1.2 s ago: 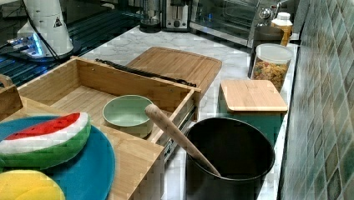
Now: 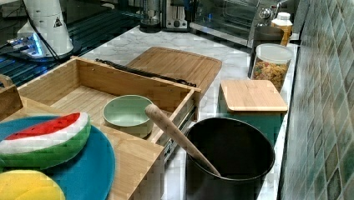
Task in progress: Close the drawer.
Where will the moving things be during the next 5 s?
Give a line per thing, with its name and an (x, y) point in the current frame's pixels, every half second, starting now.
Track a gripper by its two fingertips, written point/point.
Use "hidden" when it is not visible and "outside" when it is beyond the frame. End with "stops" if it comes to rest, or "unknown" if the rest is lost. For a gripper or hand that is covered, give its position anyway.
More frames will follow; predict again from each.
wooden drawer with black handle: (110, 106) (110, 106) (110, 106) (110, 106) (108, 107) (103, 111) (99, 114) (78, 134) (57, 153) (45, 165) (43, 166)
light green bowl: (128, 116) (128, 116) (128, 116) (128, 116) (127, 117) (124, 120) (121, 122) hidden hidden hidden hidden
black robot gripper: (187, 13)/(190, 12) (196, 24)/(198, 23) (204, 35)/(207, 34) (184, 56)/(188, 56) (167, 71)/(171, 72) (155, 76)/(159, 77) (143, 81)/(148, 82) (128, 98)/(133, 99) (113, 115)/(119, 116) (106, 125)/(112, 127) (105, 127)/(111, 128)

